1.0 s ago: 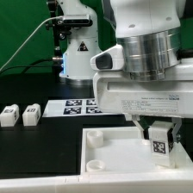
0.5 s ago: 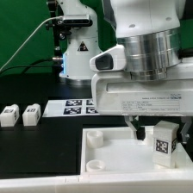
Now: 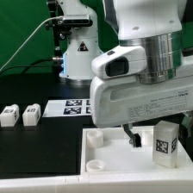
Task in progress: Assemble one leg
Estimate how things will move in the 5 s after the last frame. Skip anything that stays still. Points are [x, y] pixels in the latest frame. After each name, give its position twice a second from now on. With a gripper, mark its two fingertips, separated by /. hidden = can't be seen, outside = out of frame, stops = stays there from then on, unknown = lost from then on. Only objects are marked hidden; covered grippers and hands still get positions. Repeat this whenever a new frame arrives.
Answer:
robot gripper: [138, 146]/[183, 136] [144, 144]/[180, 139] [148, 141]/[176, 143] [153, 138]/[173, 147] [149, 136]/[183, 147] [144, 141]/[190, 143] [149, 141]/[178, 143] [155, 137]/[173, 148] [152, 137]/[178, 145] [148, 138]/[186, 140] [145, 138]/[191, 136]

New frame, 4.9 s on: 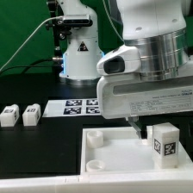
white tagged table leg: [166, 146] [166, 146] [166, 146] [165, 147] [165, 147] [164, 147] [163, 147] [162, 147] [156, 146] [154, 146] [154, 146]
white square tabletop: [130, 152] [130, 152] [130, 152] [130, 152] [130, 151] [129, 151] [129, 151] [128, 151] [123, 150] stops
robot gripper: [144, 138]/[191, 136] [149, 137]/[186, 137] [154, 135]/[179, 139] [158, 134]/[175, 145] [164, 133]/[176, 147] [156, 133]/[185, 149] [153, 136]/[181, 146] [149, 138]/[176, 143] [142, 138]/[168, 143] [140, 135]/[170, 140] [133, 125]/[181, 124]

